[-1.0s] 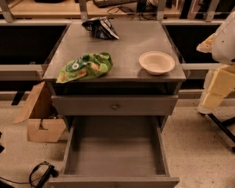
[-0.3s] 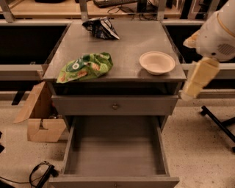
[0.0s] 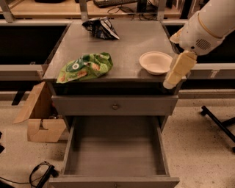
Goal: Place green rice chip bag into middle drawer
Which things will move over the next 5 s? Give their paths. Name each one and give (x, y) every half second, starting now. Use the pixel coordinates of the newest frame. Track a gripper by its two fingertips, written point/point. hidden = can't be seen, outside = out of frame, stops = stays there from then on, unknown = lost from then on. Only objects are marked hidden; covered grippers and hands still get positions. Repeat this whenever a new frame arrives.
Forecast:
green rice chip bag: (86, 68) (86, 68) (86, 68) (83, 67) (80, 66) (80, 65) (80, 65) (94, 64) (109, 68) (118, 96) (122, 127)
robot gripper: (167, 87)/(171, 39) (139, 73)/(141, 31) (112, 66)/(110, 32) (100, 72)/(98, 44) (95, 75)/(94, 53) (95, 74)/(95, 62) (94, 71)/(95, 66) (107, 68)/(108, 64) (123, 71)/(124, 67) (134, 99)/(135, 95) (138, 129)/(138, 124)

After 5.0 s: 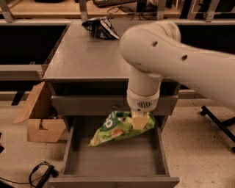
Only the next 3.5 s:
green rice chip bag: (122, 127) (127, 133) (131, 139) (130, 139) (130, 139) (132, 148) (135, 157) (137, 162)
robot gripper: (138, 129)/(138, 124) (139, 137)/(140, 133) (141, 145)/(141, 142) (139, 146)/(139, 142) (138, 146)/(139, 141) (139, 150)/(140, 138) (140, 154)/(141, 136) (140, 157)/(141, 134)

